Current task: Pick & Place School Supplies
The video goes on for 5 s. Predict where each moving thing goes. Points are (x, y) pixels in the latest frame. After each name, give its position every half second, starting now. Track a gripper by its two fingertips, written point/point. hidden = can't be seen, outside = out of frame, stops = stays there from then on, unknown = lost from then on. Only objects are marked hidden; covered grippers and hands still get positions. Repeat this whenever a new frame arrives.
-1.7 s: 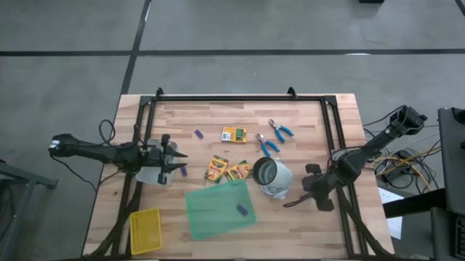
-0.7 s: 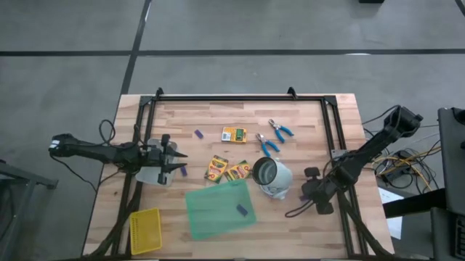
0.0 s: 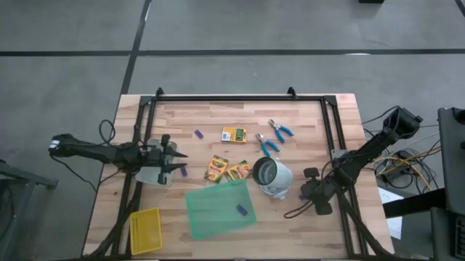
small purple eraser: (304, 197) (302, 195) (299, 193) (294, 193) (281, 200) (262, 208) (247, 213) (242, 214) (241, 216) (241, 215) (238, 213)
robot's right gripper: (306, 199)/(305, 195) (306, 198)/(305, 196) (305, 198)/(304, 196) (295, 196)/(294, 193) (280, 201)/(279, 199) (262, 213)/(263, 211) (245, 216)/(246, 213) (241, 215)/(242, 212) (242, 218)/(243, 216) stops

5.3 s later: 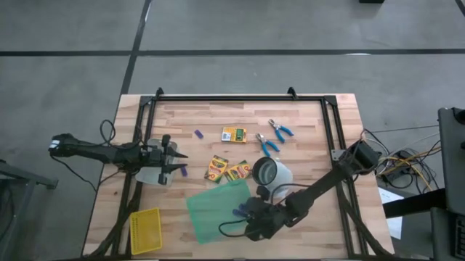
robot's right gripper: (239, 213)/(241, 207) (241, 204)/(242, 197) (253, 195)/(253, 188) (280, 165)/(280, 158) (290, 149)/(290, 144) (290, 149)/(290, 143) (289, 146)/(289, 141) (298, 146)/(298, 141) (303, 145)/(302, 140) stops

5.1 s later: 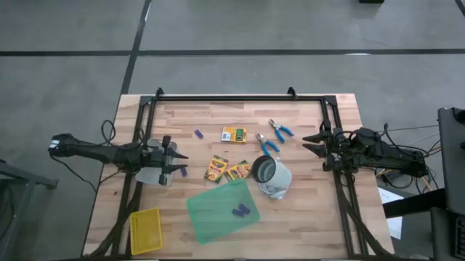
robot's left gripper: (189, 159)/(189, 166) (189, 157)/(189, 163) (185, 156)/(185, 163) (185, 137)/(186, 144) (191, 133)/(192, 139) (190, 118)/(193, 121) (188, 117)/(193, 115) (192, 126)/(198, 123) (194, 125)/(200, 121) (194, 131)/(201, 125) (194, 133)/(201, 129)

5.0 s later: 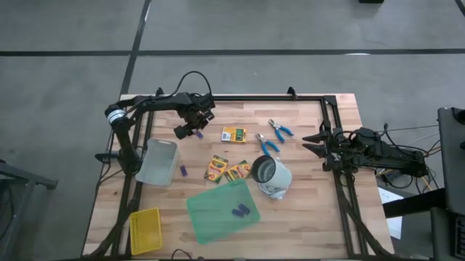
small purple eraser: (198, 134) (198, 134) (202, 131) (202, 132) (203, 132) (202, 132) (202, 131) (201, 123) (197, 119) (196, 137) (206, 166)
robot's left gripper: (194, 133)/(201, 129) (195, 131)/(201, 128) (196, 131)/(202, 128) (199, 131)/(205, 128) (199, 132)/(204, 129) (200, 131)/(202, 130) (200, 128)/(202, 127) (199, 120)/(202, 120) (197, 109)/(200, 110) (204, 128)/(206, 130) (213, 164)/(213, 167)

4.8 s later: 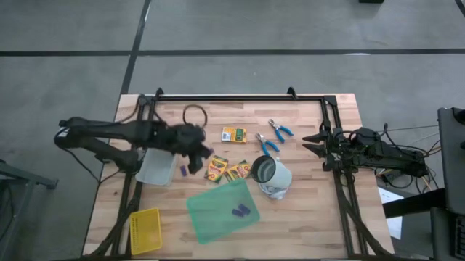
small purple eraser: (238, 213) (238, 213) (238, 213) (238, 213) (237, 212) (235, 211) (230, 207) stops
small purple eraser: (201, 155) (214, 181) (220, 194) (221, 201) (220, 201) (219, 201) (215, 197) stops
green plastic tray: (223, 211) (223, 211) (223, 211) (223, 211) (222, 209) (220, 207) (214, 202) stops
robot's left gripper: (209, 150)/(210, 154) (217, 177)/(217, 180) (223, 189)/(224, 192) (221, 198)/(222, 201) (221, 200)/(223, 205) (220, 196)/(223, 202) (199, 172)/(206, 175) (188, 166)/(196, 165) (185, 160)/(193, 158) (178, 155)/(186, 155) (169, 154)/(176, 156)

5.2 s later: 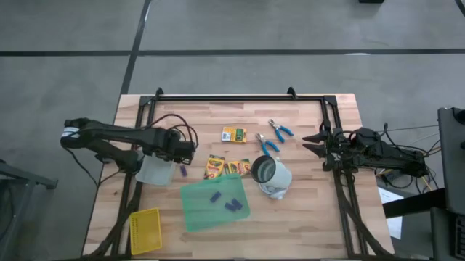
gray plastic bin: (158, 162) (158, 162) (159, 159) (161, 151) (162, 143) (163, 138) stops
robot's left gripper: (171, 153)/(177, 155) (174, 154)/(180, 156) (177, 143)/(182, 145) (178, 133)/(183, 135) (179, 124)/(184, 127) (172, 120)/(178, 122) (173, 136)/(180, 134) (179, 155)/(185, 152) (181, 168)/(187, 163) (181, 172)/(188, 168) (179, 171)/(186, 167)

